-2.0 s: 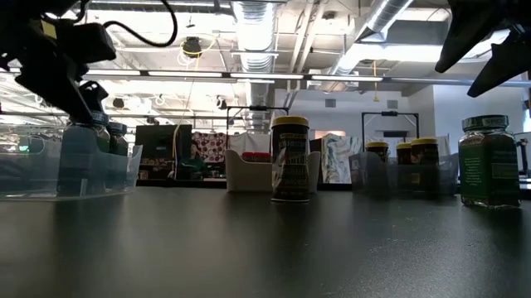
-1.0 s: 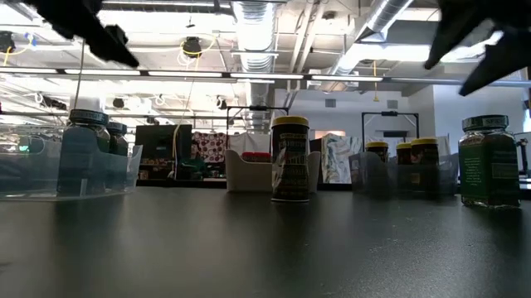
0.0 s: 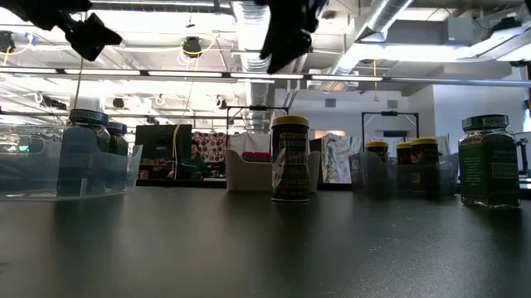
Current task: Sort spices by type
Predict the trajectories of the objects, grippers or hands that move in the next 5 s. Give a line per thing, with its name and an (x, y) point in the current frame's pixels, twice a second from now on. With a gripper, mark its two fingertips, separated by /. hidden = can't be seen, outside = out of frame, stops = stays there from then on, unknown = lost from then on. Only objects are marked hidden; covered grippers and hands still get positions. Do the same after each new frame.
dark spice bottle with yellow lid: (290, 159) (290, 159) (290, 159) (295, 151) (319, 113) (364, 82) (376, 110) (388, 137) (394, 157) (390, 166) (391, 166)
robot's left gripper: (119, 39)/(92, 10) (106, 59)/(78, 33) (105, 59)/(78, 34) (105, 59)/(78, 34) (106, 59)/(78, 34) (107, 60)/(81, 36) stops
robot's right gripper: (257, 67)/(266, 82) (272, 112)/(267, 121) (291, 154)/(281, 159) (291, 161)/(283, 164) (315, 115)/(307, 120) (370, 87)/(368, 92) (384, 130)/(384, 132) (381, 148)/(382, 150) (378, 157)/(379, 158) (379, 170)/(381, 171) (383, 169)/(385, 170)

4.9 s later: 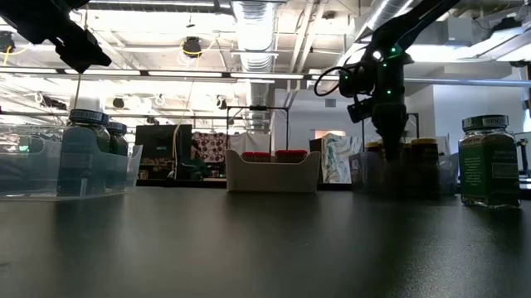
robot's left gripper: (108, 60)/(82, 36) (108, 60)/(82, 36) (108, 60)/(82, 36) (108, 60)/(82, 36) (108, 60)/(82, 36) (108, 60)/(82, 36) (108, 60)/(82, 36) (110, 60)/(84, 36) (117, 65)/(96, 43) (119, 71)/(101, 51) (120, 74)/(103, 57)
robot's right gripper: (384, 169)/(385, 170) (383, 169)/(385, 170) (381, 169)/(383, 170) (378, 168)/(382, 170) (383, 154)/(390, 157) (381, 98)/(396, 108) (406, 76)/(424, 97) (460, 81)/(461, 102) (486, 95)/(453, 110) (486, 127)/(447, 134) (498, 160)/(455, 164)

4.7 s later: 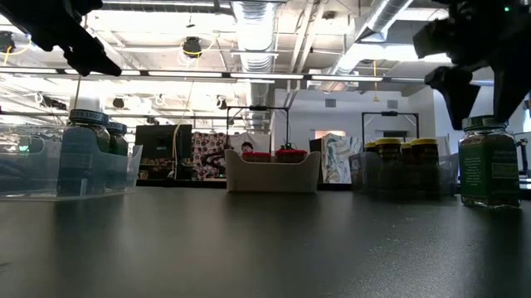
glass spice jar with green label: (489, 161) (489, 161) (405, 139) (322, 116) (253, 105) (245, 135) (238, 159) stops
robot's left gripper: (119, 71)/(101, 52) (120, 74)/(104, 57) (120, 74)/(104, 57) (119, 75)/(104, 57) (119, 75)/(104, 58) (118, 77)/(102, 60) (118, 77)/(102, 60) (118, 77)/(102, 60) (116, 79)/(103, 60) (149, 72)/(139, 54) (216, 63)/(216, 48)
robot's right gripper: (492, 140)/(451, 145) (494, 169)/(456, 170) (472, 157)/(448, 161) (326, 92)/(322, 100) (234, 98)/(240, 107) (233, 138)/(241, 144) (226, 154)/(240, 161) (236, 112)/(251, 127) (315, 110)/(318, 116) (411, 135)/(415, 152) (435, 141)/(435, 156)

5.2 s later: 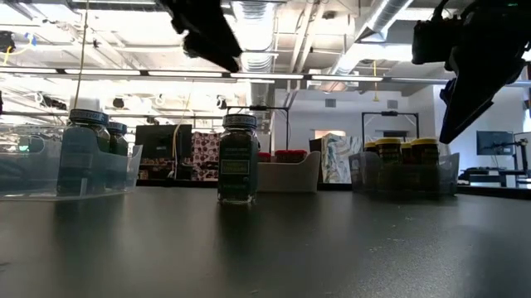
glass spice jar with green label: (238, 159) (238, 159) (238, 159) (238, 159) (238, 159) (238, 159) (237, 159) (234, 126) (188, 70) (92, 55) (50, 82)
robot's left gripper: (235, 69)/(237, 55) (259, 88)/(264, 74) (257, 97)/(257, 82) (255, 135)/(249, 126) (250, 143)/(237, 138) (248, 162)/(237, 158) (247, 158)/(239, 155) (246, 141)/(242, 136) (209, 70)/(201, 59) (105, 54)/(95, 40) (61, 83)/(44, 72)
robot's right gripper: (438, 147)/(435, 159) (440, 148)/(434, 159) (441, 149)/(435, 159) (436, 144)/(431, 157) (430, 143)/(427, 155) (429, 143)/(426, 155) (429, 143)/(426, 155) (425, 143)/(423, 154) (409, 144)/(413, 155) (393, 139)/(403, 153) (383, 142)/(397, 154)

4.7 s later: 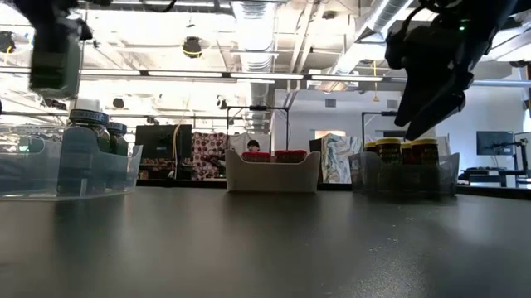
glass spice jar with green label: (56, 55) (46, 100) (38, 136) (41, 144) (41, 151) stops
robot's left gripper: (74, 62)/(60, 48) (61, 99)/(45, 88) (55, 131)/(36, 125) (59, 138)/(40, 134) (59, 144)/(40, 140) (56, 151)/(37, 149) (58, 150)/(38, 146) (57, 147)/(35, 142) (58, 147)/(34, 142) (61, 147)/(33, 141) (66, 136)/(39, 126)

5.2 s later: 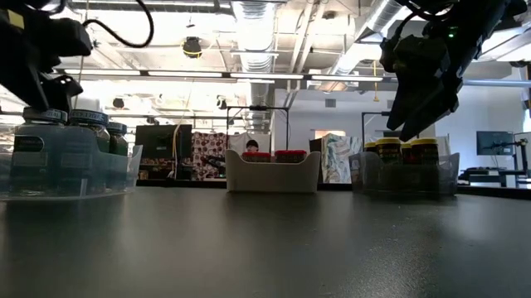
robot's left gripper: (70, 126)/(43, 113) (76, 107)/(52, 89) (115, 70)/(95, 47) (137, 65)/(113, 49) (131, 56)/(106, 36) (133, 61)/(108, 41) (135, 75)/(112, 61) (134, 79)/(112, 64) stops
robot's right gripper: (381, 142)/(395, 153) (381, 142)/(395, 153) (377, 141)/(391, 150) (377, 141)/(391, 150) (375, 141)/(390, 149) (373, 140)/(389, 148) (372, 139)/(388, 148) (370, 137)/(387, 148) (350, 136)/(358, 141) (356, 118)/(349, 132) (390, 104)/(380, 121)

